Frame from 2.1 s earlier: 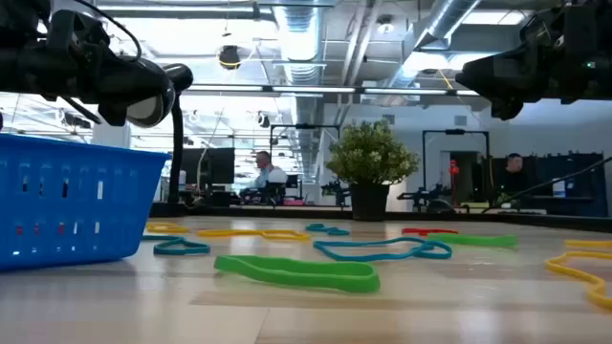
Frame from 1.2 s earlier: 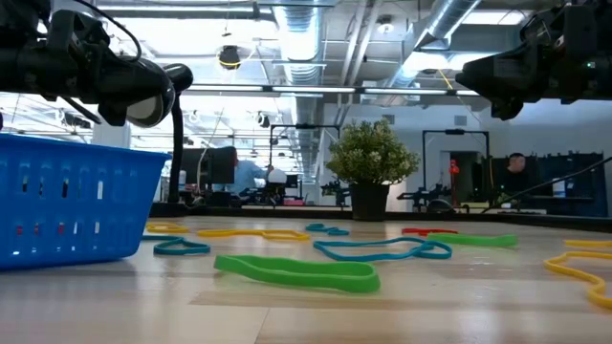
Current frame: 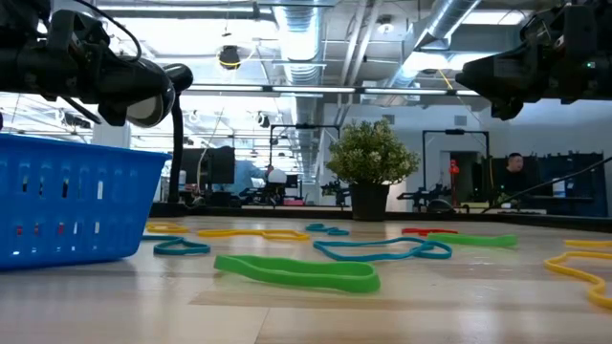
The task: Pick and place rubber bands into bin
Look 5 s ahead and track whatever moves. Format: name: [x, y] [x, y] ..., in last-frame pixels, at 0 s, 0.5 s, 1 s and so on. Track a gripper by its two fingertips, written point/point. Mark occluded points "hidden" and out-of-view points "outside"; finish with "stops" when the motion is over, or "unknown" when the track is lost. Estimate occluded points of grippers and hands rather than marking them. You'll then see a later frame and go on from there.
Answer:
robot's left gripper: [165, 86]/[163, 81] [165, 86]/[163, 81] [165, 86]/[163, 81] [165, 86]/[163, 81] [165, 86]/[163, 81] [165, 86]/[163, 80] outside [149, 39]/[142, 31] [174, 52]/[162, 39] [193, 72]/[179, 61] [202, 85]/[190, 74]

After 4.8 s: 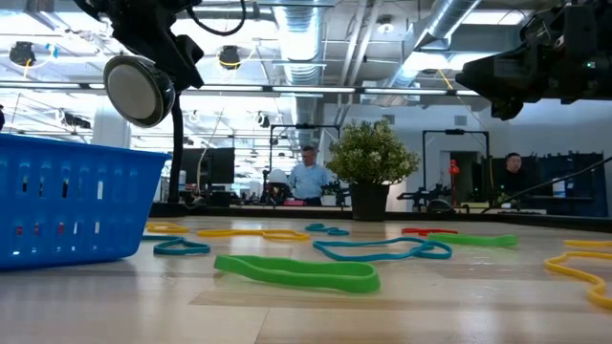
robot's left gripper: [202, 82]/[189, 71] [202, 85]/[190, 74] [216, 73]/[205, 62] [196, 99]/[189, 87] [158, 159]/[151, 153] [164, 176]/[155, 176] [165, 212]/[155, 217] [159, 225]/[149, 229] [142, 226]/[142, 226] [147, 224]/[144, 226] [149, 232]/[140, 237]
robot's right gripper: [456, 66]/[451, 75] [456, 66]/[451, 75] [456, 66]/[451, 75] [456, 67]/[451, 75] [456, 67]/[451, 75] [456, 66]/[451, 75] [456, 67]/[451, 76] [456, 69]/[451, 77] [458, 77]/[452, 86] [467, 57]/[458, 67] [461, 53]/[452, 64]

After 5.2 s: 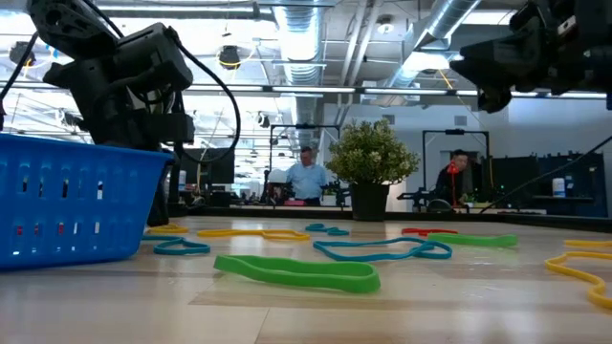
yellow rubber band: [163, 227] [165, 218] [169, 190] [140, 112] [80, 48] [60, 61] [41, 74] [38, 122] [60, 223] [65, 244] [65, 244]
robot's left gripper: [153, 233]/[147, 237] [155, 230]/[155, 230] [180, 142]/[180, 142] outside [77, 20]/[77, 20] outside outside [72, 13]/[70, 12] [114, 62]/[86, 52] [148, 27]/[140, 23] [135, 76]/[134, 76]
robot's right gripper: [453, 50]/[444, 61] [445, 46]/[437, 57] [445, 45]/[435, 56] [434, 52]/[425, 62] [428, 75]/[420, 84] [426, 70]/[418, 79] [422, 62]/[414, 72] [422, 62]/[414, 72] [422, 61]/[414, 71] [356, 86]/[352, 94] [291, 199]/[292, 198]

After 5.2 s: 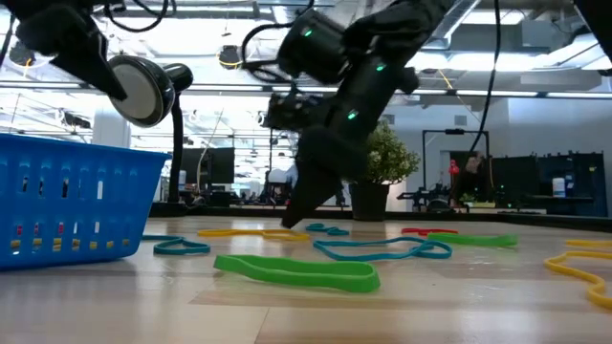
yellow rubber band: [254, 233] [260, 230] [260, 233] [260, 233] [262, 233] [239, 129] [216, 24] [126, 33] [70, 81] [67, 194] [67, 240]
robot's right gripper: [284, 223]/[285, 220] [288, 229]/[288, 227] [283, 242]/[283, 240] [285, 246]/[285, 245] [275, 238]/[275, 238] [247, 102]/[247, 102] outside outside [90, 34]/[90, 34] [107, 74]/[116, 90] [347, 67]/[333, 88]

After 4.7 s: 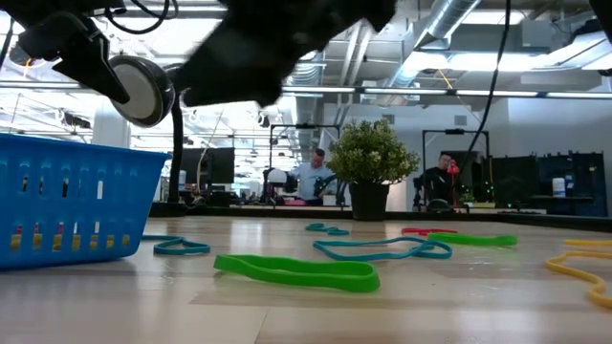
yellow rubber band: [595, 243] [595, 243] [595, 243] [595, 243] [595, 243] [594, 243] [579, 231] [511, 170] [330, 23] [188, 57] [105, 58]
robot's right gripper: [181, 82]/[185, 101] [411, 84]/[403, 92] [518, 153]/[514, 159] outside/[602, 208] outside outside/[607, 240] [591, 240]/[591, 240] [478, 130]/[478, 130] outside outside [102, 24]/[102, 24]

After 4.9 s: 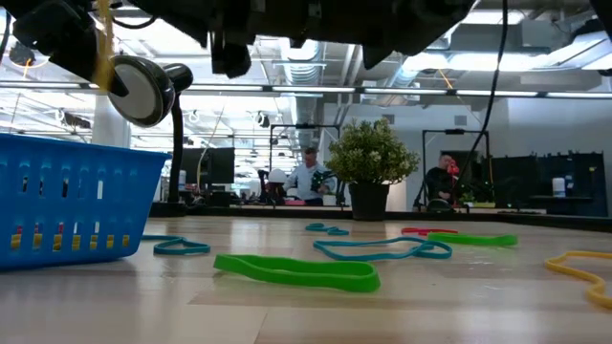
yellow rubber band: [103, 46] [113, 107] [105, 143] [92, 173] [79, 202] [76, 208] stops
robot's right gripper: outside [104, 41]/[107, 45] outside/[152, 10] [489, 75]/[469, 98] outside/[574, 236] [595, 247]/[557, 241] [558, 249]/[526, 242] [551, 249]/[526, 243] [560, 252]/[533, 246] [567, 277]/[539, 269] [551, 269]/[551, 269]

